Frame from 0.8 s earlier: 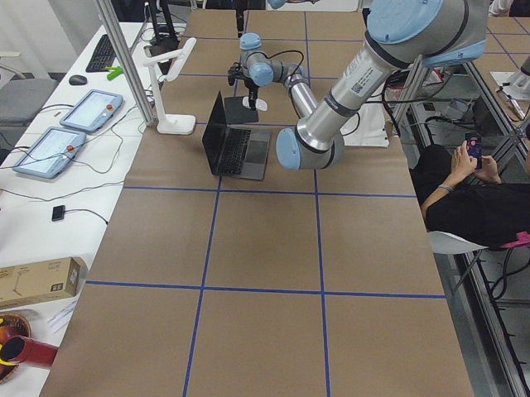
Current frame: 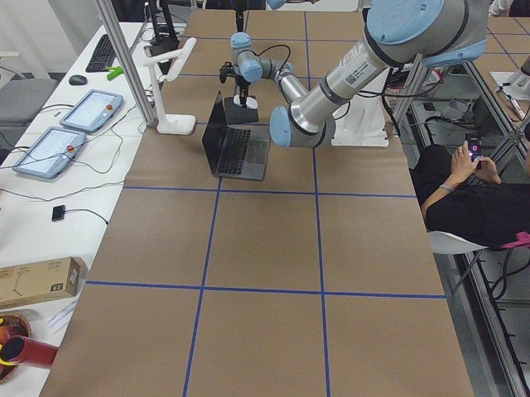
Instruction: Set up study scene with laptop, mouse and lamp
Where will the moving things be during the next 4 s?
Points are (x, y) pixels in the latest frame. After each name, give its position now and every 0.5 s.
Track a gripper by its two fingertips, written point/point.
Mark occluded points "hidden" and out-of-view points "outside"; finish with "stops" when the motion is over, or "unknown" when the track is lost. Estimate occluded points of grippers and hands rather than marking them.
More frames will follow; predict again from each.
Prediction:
white computer mouse: (245, 102) (242, 106) (239, 109) (236, 113) (236, 113) hidden hidden hidden (236, 113)
robot's left gripper: (245, 108)/(247, 99) (240, 111)/(242, 102) (239, 111)/(240, 102) (237, 111)/(238, 101) (241, 111)/(242, 98) (246, 126)/(253, 112) (230, 160)/(241, 144) (197, 223)/(211, 202) (190, 279)/(203, 252)
robot's right gripper: (239, 38)/(238, 29) (239, 38)/(238, 29) (239, 38)/(238, 29) (239, 38)/(238, 29) (238, 31)/(238, 23) (245, 18)/(243, 9) (253, 12)/(252, 4) (258, 10)/(259, 2) (260, 8)/(262, 1)

